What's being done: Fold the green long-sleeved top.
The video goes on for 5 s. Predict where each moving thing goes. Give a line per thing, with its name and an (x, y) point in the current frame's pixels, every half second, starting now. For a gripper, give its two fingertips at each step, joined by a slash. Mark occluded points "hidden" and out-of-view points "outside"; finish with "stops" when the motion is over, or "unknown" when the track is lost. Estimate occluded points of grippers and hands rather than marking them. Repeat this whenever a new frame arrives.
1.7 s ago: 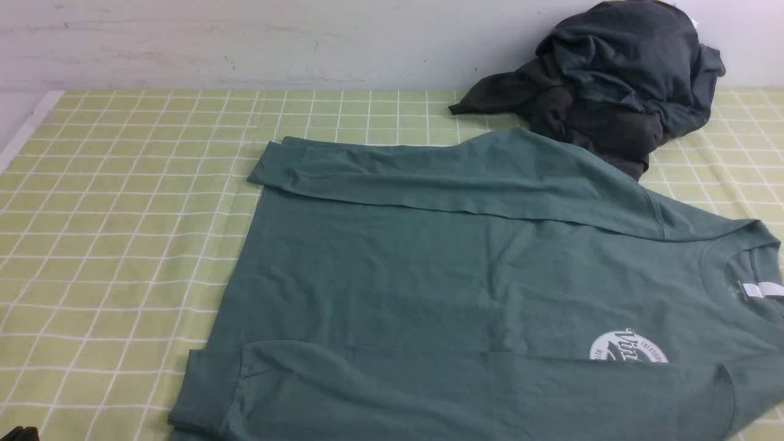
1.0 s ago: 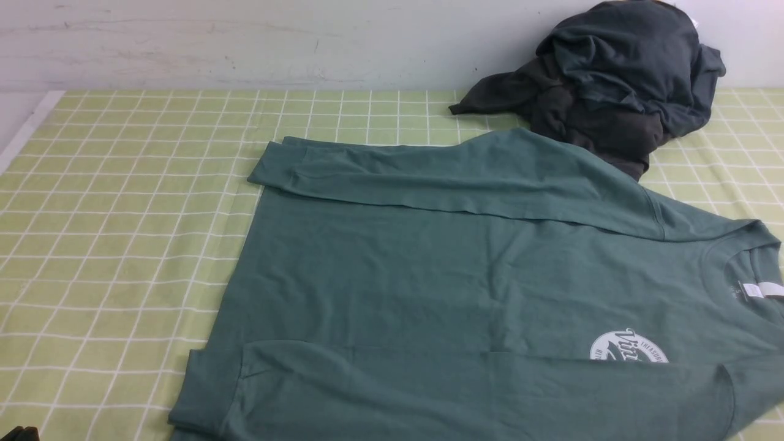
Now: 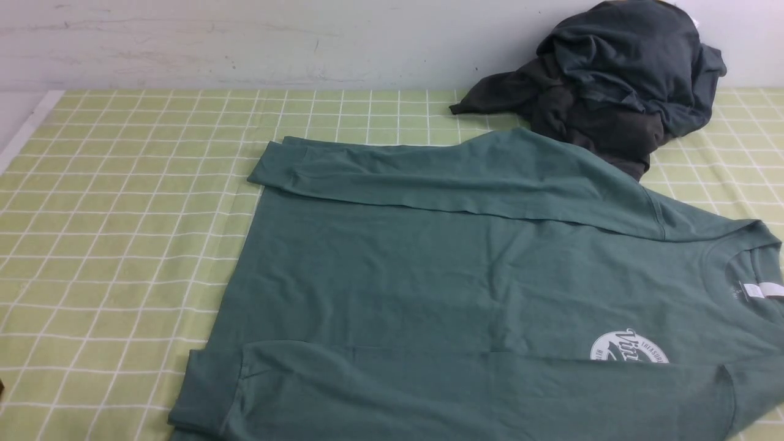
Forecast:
robot's left gripper: outside outside outside (154, 328)/(155, 328) (186, 364)/(216, 372) (205, 346)/(208, 347) (228, 213)/(231, 214) (268, 179)/(285, 187) (258, 170)/(282, 169) (256, 150)/(258, 150) (236, 254)/(240, 255)
robot's right gripper: outside outside outside (697, 349)/(697, 349) (630, 330)/(630, 329) (629, 328)/(629, 328) (628, 324)/(628, 324) (627, 322)/(628, 322) (625, 312)/(626, 311) stops

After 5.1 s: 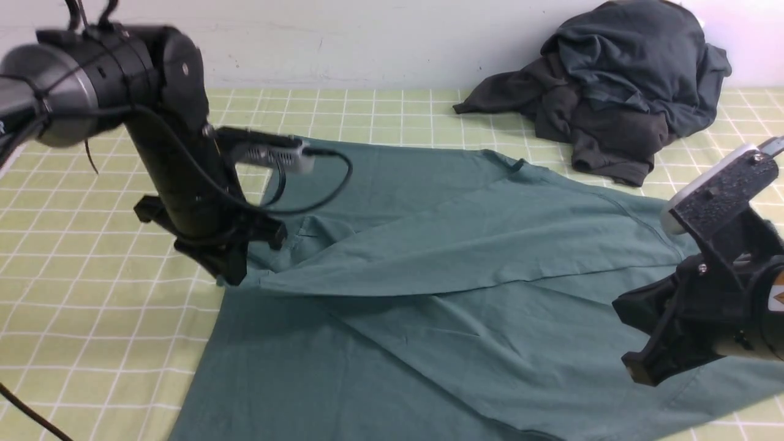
robot's left gripper: (231, 276)/(235, 277) (180, 341)/(220, 353) outside (221, 434)/(221, 435) (224, 383)/(224, 383) (231, 396)/(231, 396) (229, 398)/(229, 398) (234, 383)/(234, 384) stops
robot's right gripper: (625, 307)/(626, 307) (629, 325)/(630, 324) (630, 328)/(630, 328) (628, 329)/(628, 329) (635, 327)/(636, 324) (708, 416)/(705, 389) (702, 417)/(698, 396) (715, 375)/(715, 375) (700, 423)/(698, 391) (698, 421)/(696, 405) (702, 390)/(702, 389)

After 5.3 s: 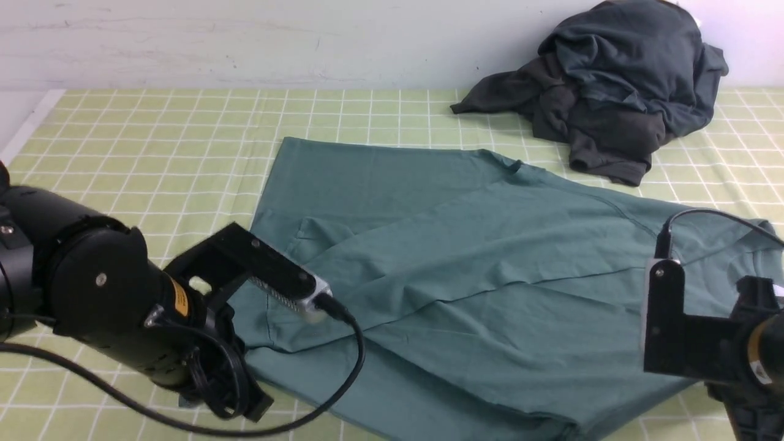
green long-sleeved top: (480, 288) (472, 230) (490, 216) (490, 219) (490, 219) (490, 219) (490, 219) (507, 217) (534, 214) (513, 216) (463, 221)
robot's left gripper: (232, 381)/(233, 381) (249, 162)/(250, 162) (309, 123)/(311, 123) (274, 115)/(303, 123) (266, 112)/(266, 112) outside (128, 250)/(128, 250) (97, 390)/(97, 390) (97, 352)/(97, 352) (129, 342)/(129, 342) (130, 337)/(130, 338)
robot's right gripper: (718, 379)/(718, 378) (706, 206)/(707, 205) (658, 178)/(659, 176) (671, 146)/(686, 135) (529, 212)/(529, 211) (637, 83)/(646, 81) (758, 231)/outside (753, 270)/outside outside (603, 44)/(605, 44) (362, 165)/(376, 160)

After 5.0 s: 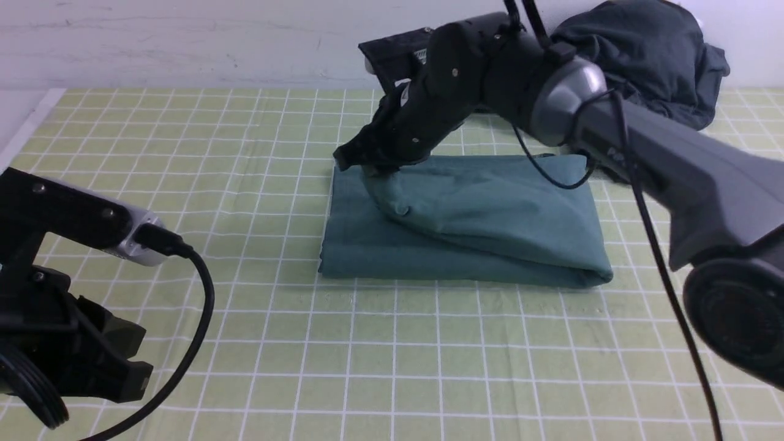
robot's left gripper: (130, 339)/(130, 339) (131, 334)/(131, 334) (133, 324)/(133, 324) (68, 301)/(69, 301) (44, 345)/(44, 345) (44, 346)/(45, 346) (46, 348)/(46, 348) (48, 352)/(48, 352) (48, 352)/(48, 352) (50, 360)/(51, 360) (39, 435)/(40, 435)
robot's right gripper: (369, 166)/(380, 162) (380, 184)/(397, 178) (347, 196)/(347, 196) outside outside outside (771, 420)/(771, 420) outside outside stops

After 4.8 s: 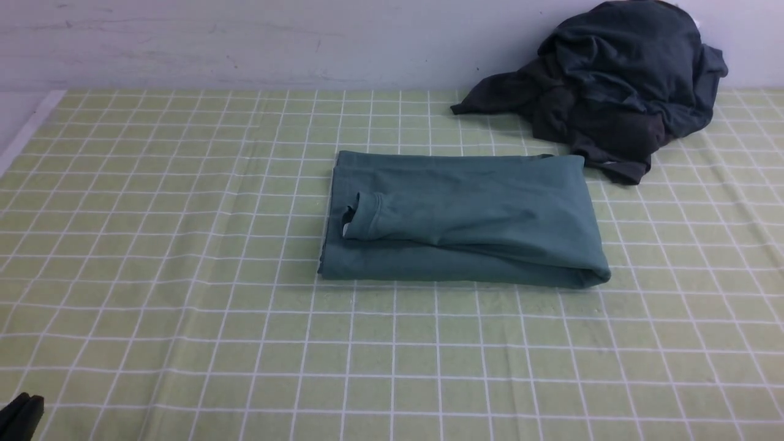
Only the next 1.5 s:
robot's left gripper: (30, 407)/(30, 407) outside stops

